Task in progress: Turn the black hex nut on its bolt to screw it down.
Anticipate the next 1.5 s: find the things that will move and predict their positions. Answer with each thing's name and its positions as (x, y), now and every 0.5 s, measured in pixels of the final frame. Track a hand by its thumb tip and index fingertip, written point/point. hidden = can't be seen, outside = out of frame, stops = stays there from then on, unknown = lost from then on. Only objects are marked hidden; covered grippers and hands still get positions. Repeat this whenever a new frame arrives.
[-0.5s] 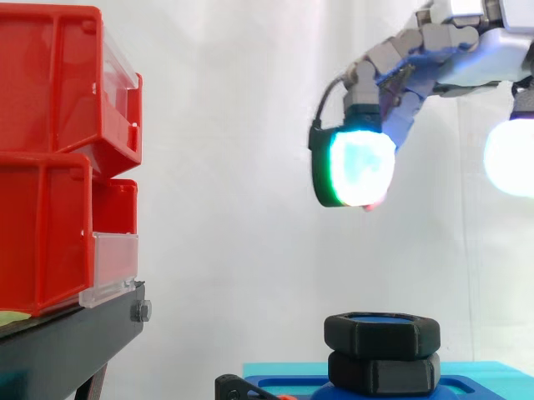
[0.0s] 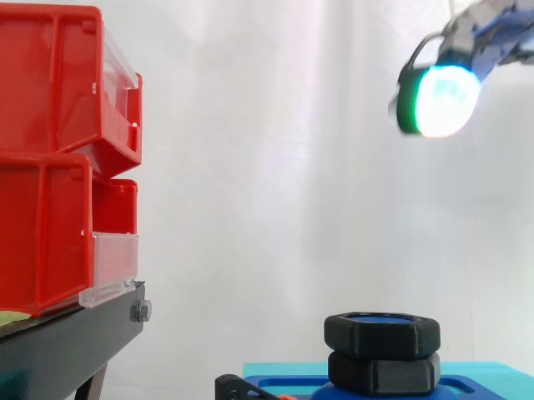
five-fingered robot hand with glowing fingertips: (532, 112)/(437, 112) (532, 175)/(464, 163) (532, 157)/(441, 139) (532, 154)/(446, 136)

